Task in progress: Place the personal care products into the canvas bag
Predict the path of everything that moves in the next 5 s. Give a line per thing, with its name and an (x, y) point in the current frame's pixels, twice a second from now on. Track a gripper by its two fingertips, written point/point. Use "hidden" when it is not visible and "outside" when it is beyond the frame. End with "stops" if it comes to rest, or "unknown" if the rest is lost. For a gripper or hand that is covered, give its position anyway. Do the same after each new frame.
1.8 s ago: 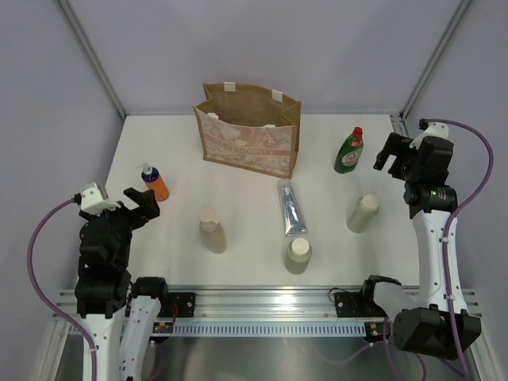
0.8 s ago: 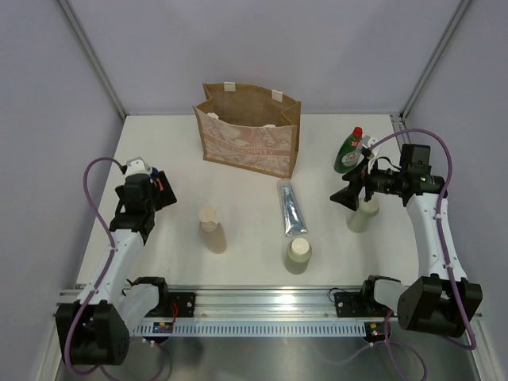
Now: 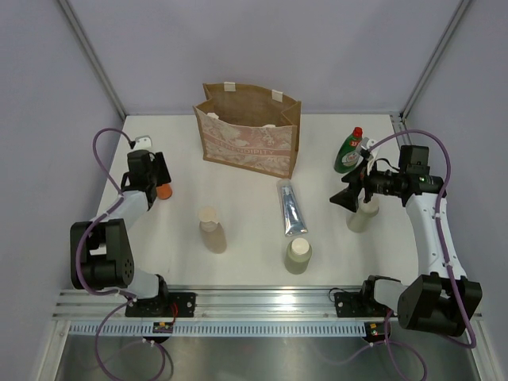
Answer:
orange pump bottle: (157, 182) (173, 163) (216, 125) (250, 103) (258, 129) hidden hidden hidden hidden hidden hidden
dark green bottle with red cap: (349, 152) (349, 152) (349, 152) (349, 152) (349, 152) (349, 152) (349, 152) (350, 152) (354, 154) (359, 158) (353, 132)
robot's left gripper: (149, 175)/(164, 172) (162, 157)/(174, 150) (220, 99)/(229, 89) (242, 107)/(253, 98) (248, 114)/(264, 101) (233, 99)/(256, 93) (183, 130)/(211, 130) (170, 151)/(199, 149) (170, 155)/(198, 153) (169, 159)/(197, 158) (167, 161)/(195, 160)
robot's right gripper: (330, 199)/(341, 180) (331, 197)/(341, 178) (331, 192)/(342, 175) (340, 170)/(359, 162) (344, 153)/(364, 158) (340, 144)/(363, 154) (343, 145)/(365, 156) (345, 142)/(364, 153) (351, 142)/(364, 150) (359, 149)/(371, 157) (350, 134)/(359, 141)

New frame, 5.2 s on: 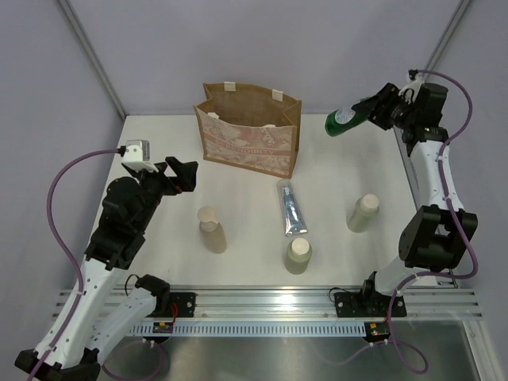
dark green bottle with red cap: (350, 117) (284, 73) (267, 118) (268, 137) (270, 149) (262, 174) hidden hidden hidden hidden hidden
brown and pink canvas bag: (249, 130) (249, 130) (250, 130) (253, 131) (253, 132) (250, 155) (242, 176) (239, 183) stops
silver tube: (291, 209) (291, 209) (291, 209) (291, 209) (291, 209) (291, 209) (296, 215) stops
robot's left gripper: (167, 163)/(196, 162) (168, 167)/(196, 165) (167, 190)/(194, 185) (184, 207)/(208, 202) (191, 219)/(214, 216) (199, 223)/(223, 221) (193, 220)/(219, 218) (178, 214)/(204, 212) (159, 215)/(185, 211) stops
robot's right gripper: (353, 107)/(362, 113) (284, 59)/(293, 58) (260, 117)/(270, 111) (262, 135)/(271, 124) (255, 132)/(269, 114) (265, 128)/(275, 108) (265, 155)/(272, 136) (254, 233)/(251, 205) (239, 215)/(248, 191) (237, 225)/(246, 198) (246, 225)/(257, 202)

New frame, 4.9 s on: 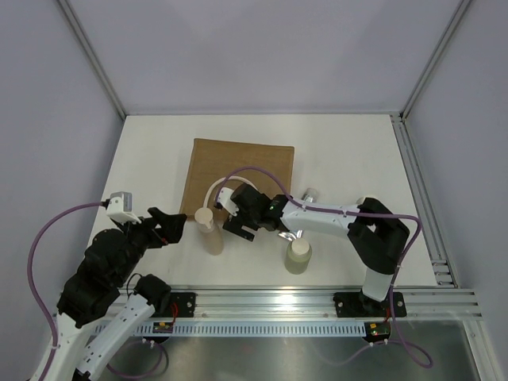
orange pump bottle: hidden hidden (250, 159) (246, 143) (245, 141) (245, 141) (245, 142) (246, 143) (247, 145) hidden hidden
dark green bottle with red cap: hidden hidden (250, 184) (250, 168) (251, 166) (251, 166) (252, 166) (255, 165) (259, 165) (249, 171) (252, 169)
brown and pink canvas bag: (239, 183) (240, 181) (243, 160) (242, 146) (242, 146) (242, 148) (242, 148) (240, 145) (237, 141) (232, 138) (232, 138)
robot's left gripper: (159, 218)/(184, 214) (161, 217)/(186, 214) (172, 213)/(196, 213) (186, 213)/(211, 215) (184, 164)/(210, 154) (206, 172)/(225, 161) (217, 167)/(224, 163) (219, 150)/(220, 149) (218, 127)/(218, 126) stops
robot's right gripper: (244, 230)/(254, 206) (252, 205)/(254, 201) (256, 128)/(256, 128) (260, 112)/(260, 112) (259, 117)/(259, 117) (258, 118)/(258, 118) (257, 123)/(257, 123) (258, 123)/(258, 123) (257, 143)/(269, 126) (259, 177)/(253, 149) (251, 183)/(263, 168)

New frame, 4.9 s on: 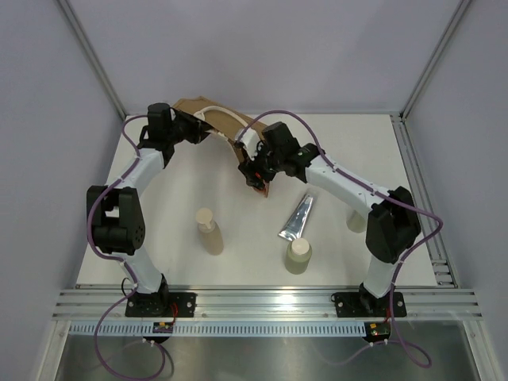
orange pump bottle: hidden hidden hidden hidden (245, 142) (250, 148) (254, 144) (258, 140) stops
dark green bottle with red cap: (252, 168) (251, 171) (251, 171) (253, 168) (261, 162) (262, 157) (261, 152) (263, 150) (263, 149) (262, 150) hidden
brown and pink canvas bag: (232, 138) (231, 137) (232, 137) (232, 139) (237, 139) (241, 138) (245, 134) (251, 131) stops
robot's left gripper: (217, 123)/(217, 122) (218, 124)/(218, 123) (218, 124)/(218, 123) (217, 124)/(217, 123) (216, 126)/(216, 126) (209, 150)/(210, 150) (211, 151)/(211, 150) (217, 142)/(218, 142) (214, 137)/(215, 136) (221, 131)/(221, 130) (226, 125)/(227, 124)
robot's right gripper: (248, 183)/(258, 167) (247, 177)/(260, 166) (250, 191)/(272, 182) (254, 181)/(265, 179) (268, 166)/(268, 166) (280, 113)/(280, 113) (291, 117)/(291, 117) (292, 111)/(292, 111) (296, 117)/(296, 117) (290, 106)/(303, 110) (286, 129)/(291, 111)

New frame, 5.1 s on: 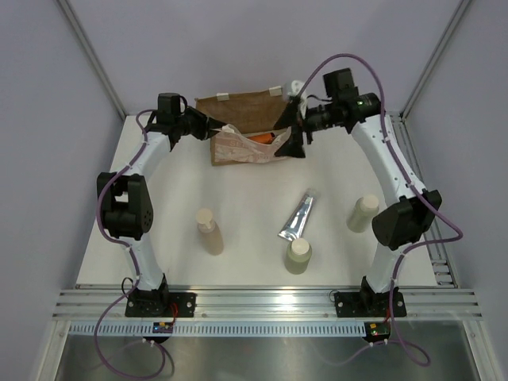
beige pump bottle: (210, 233) (210, 233) (210, 233) (210, 227) (221, 218) (233, 172) (252, 116) (245, 119) (245, 108) stops
robot's left gripper: (226, 126)/(227, 125) (225, 131)/(225, 130) (224, 133)/(224, 132) (223, 133)/(224, 132) (222, 133)/(222, 132) (221, 133)/(222, 132) (221, 133)/(221, 132) (221, 131)/(222, 130) (216, 131)/(221, 120) (200, 123)/(216, 109) (239, 166)/(257, 183)
robot's right gripper: (274, 155)/(273, 130) (237, 243)/(234, 216) (195, 239)/(207, 214) (194, 221)/(205, 208) (205, 212)/(213, 200) (217, 172)/(223, 162) (235, 82)/(245, 73) (236, 107)/(246, 99) (233, 103)/(253, 85) (264, 109)/(275, 84) (292, 159)/(301, 140)

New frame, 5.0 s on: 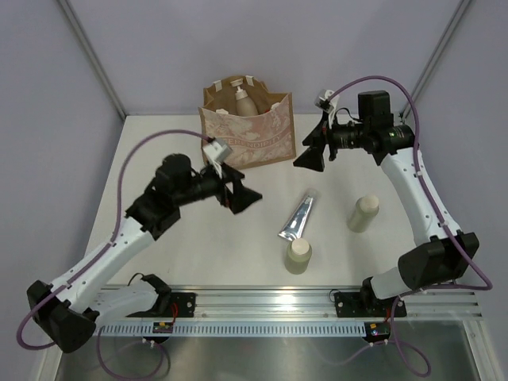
pale green bottle with cream cap: (298, 256) (298, 256) (298, 256) (290, 249) (272, 191) (265, 106) (244, 94) (244, 104) (247, 123) hidden hidden
robot's left gripper: (245, 176)/(262, 194) (289, 244)/(298, 271) (305, 236)/(317, 258) (301, 235)/(312, 254) (270, 178)/(287, 184) (252, 79)/(269, 72) (224, 86)/(238, 74) (232, 99)/(250, 96) (236, 116)/(258, 115) (232, 99)/(256, 99) (203, 122)/(229, 127)
robot's right gripper: (294, 163)/(302, 143) (311, 181)/(321, 162) (316, 186)/(328, 166) (318, 185)/(330, 166) (321, 183)/(333, 166) (322, 184)/(335, 167) (323, 187)/(336, 170) (323, 187)/(337, 171) (333, 183)/(352, 171) (347, 194)/(370, 181) (358, 214)/(381, 203)

